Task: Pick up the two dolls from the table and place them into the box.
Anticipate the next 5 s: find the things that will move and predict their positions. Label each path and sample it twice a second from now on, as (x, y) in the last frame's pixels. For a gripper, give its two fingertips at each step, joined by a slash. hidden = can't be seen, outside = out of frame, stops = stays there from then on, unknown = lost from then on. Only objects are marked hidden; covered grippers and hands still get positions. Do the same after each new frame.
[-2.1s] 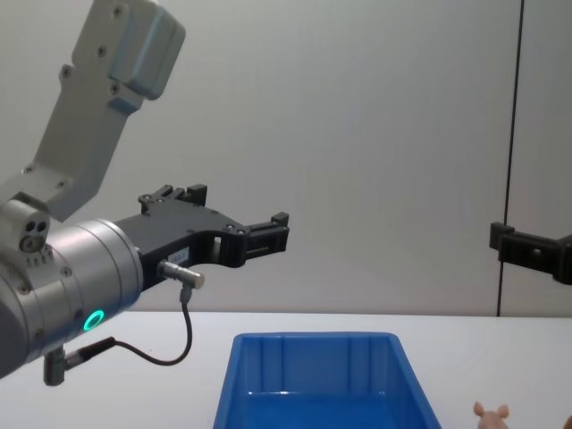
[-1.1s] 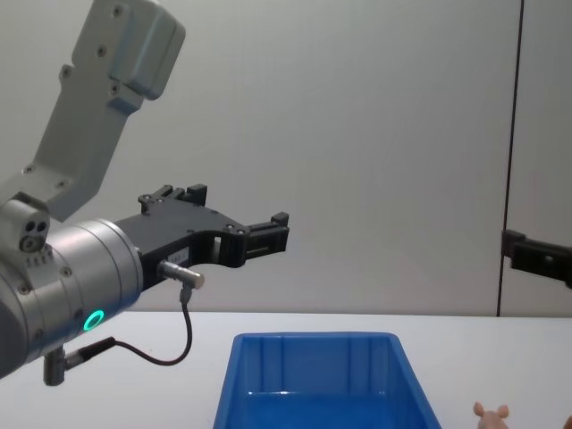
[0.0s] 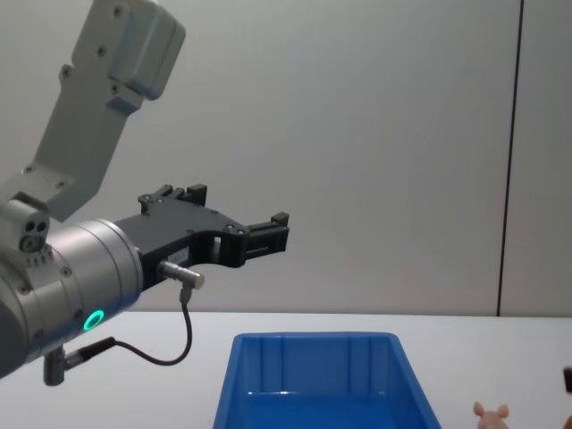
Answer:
brown toy lion: (570, 425) hidden (570, 425) (569, 415) (565, 390) (488, 350) (411, 310) (390, 335) (382, 376) (374, 417) (373, 425)
right gripper: (568, 379)/(570, 351) (564, 417)/(570, 387) outside outside (561, 414)/(570, 397) (480, 372)/(507, 353) (399, 329)/(442, 310) (395, 337)/(447, 313) (410, 356)/(469, 329) (426, 376)/(491, 344) (456, 413)/(524, 382)

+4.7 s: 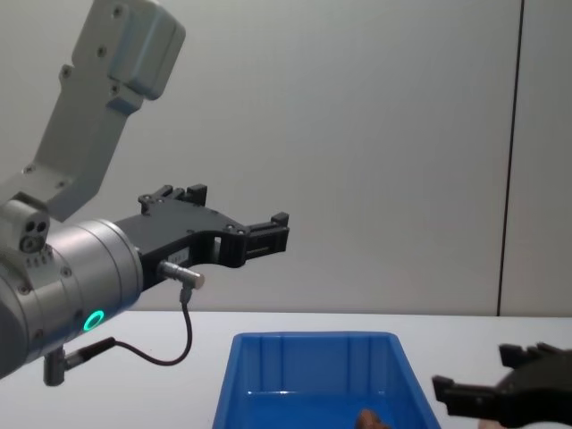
pink toy pig: (492, 424) (492, 424) (492, 424) (495, 406) (497, 389) (484, 347) (417, 302) (358, 385) (347, 408) stops
left gripper: (282, 226)/(199, 195) (282, 226)/(199, 195) (282, 226)/(199, 195) (282, 226)/(199, 195) (282, 226)/(199, 195) (282, 226)/(199, 195) (282, 226)/(199, 195) (282, 226)/(199, 195) (282, 226)/(199, 195) (275, 232)/(192, 201) (240, 261)/(155, 229)
right gripper: (440, 388)/(506, 356) (467, 427)/(535, 400) outside outside outside (470, 375)/(510, 362) (405, 330)/(445, 316) (342, 331)/(396, 308) (359, 334)/(422, 307) (393, 338)/(460, 308) (417, 350)/(482, 317)

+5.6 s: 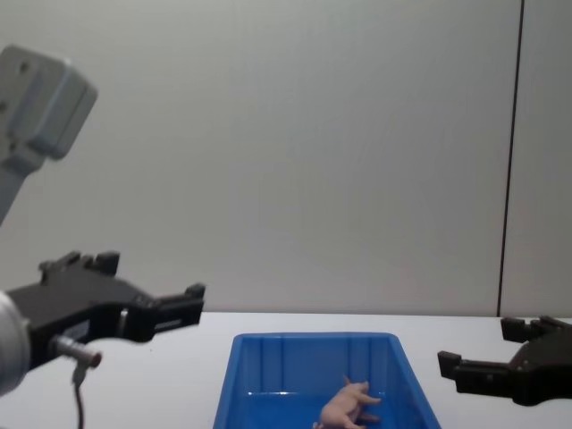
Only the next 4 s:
blue toy: hidden hidden hidden hidden hidden hidden (146, 363) (227, 320) (329, 400)
left gripper: (198, 297)/(111, 263) (170, 379)/(86, 344) (159, 427)/(80, 400) outside outside outside (168, 369)/(134, 357) (242, 299)/(205, 283) (327, 265)/(273, 236)

